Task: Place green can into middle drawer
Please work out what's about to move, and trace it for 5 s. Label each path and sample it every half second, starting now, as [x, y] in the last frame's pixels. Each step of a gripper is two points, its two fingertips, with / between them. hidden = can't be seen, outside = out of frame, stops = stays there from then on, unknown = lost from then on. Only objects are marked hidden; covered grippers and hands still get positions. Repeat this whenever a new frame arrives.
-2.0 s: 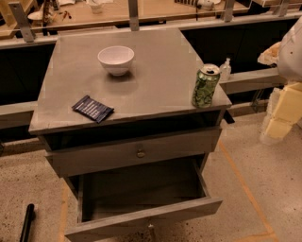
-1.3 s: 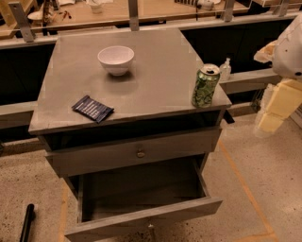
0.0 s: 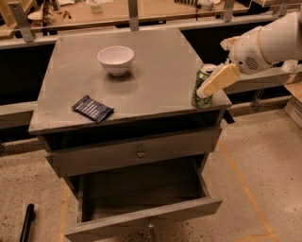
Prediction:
green can: [205, 86] [205, 86] [205, 86] [205, 86] [204, 87] [203, 88] [206, 93] [211, 94] [214, 110] [218, 148] [216, 154]
robot gripper: [200, 94]/[221, 44] [199, 95]/[219, 49] [197, 95]/[217, 54] [197, 94]/[212, 60] [197, 86]/[201, 70] [195, 88]/[199, 69] [199, 94]/[201, 70] [204, 95]/[206, 72] [208, 111]/[210, 87] [214, 150]/[217, 127] [212, 156]/[215, 134]

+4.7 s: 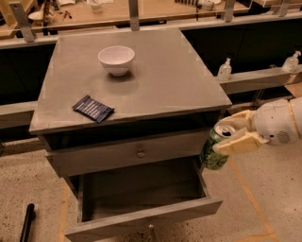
green can: [217, 147] [215, 158] [214, 159] [212, 157] [207, 163] [200, 173] [195, 181] [193, 184] [193, 185] [189, 183] [187, 182]
robot gripper: [213, 148]/[216, 125] [212, 159]/[215, 138] [210, 162]/[214, 141] [208, 161]/[214, 140] [202, 167]/[208, 147] [195, 177]/[201, 157] [191, 185]/[197, 166] [188, 188]/[194, 170] [187, 189]/[194, 172] [184, 186]/[192, 170] [183, 186]/[192, 167]

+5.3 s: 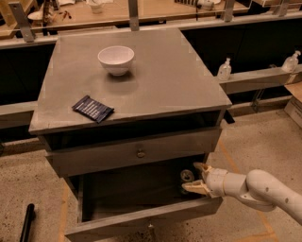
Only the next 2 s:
green can: [186, 181] [170, 178] [155, 174] stops
robot gripper: [182, 186]/[193, 164] [188, 184]/[198, 164] [193, 182]/[203, 165] [210, 181]/[221, 163] [225, 179]/[243, 156]

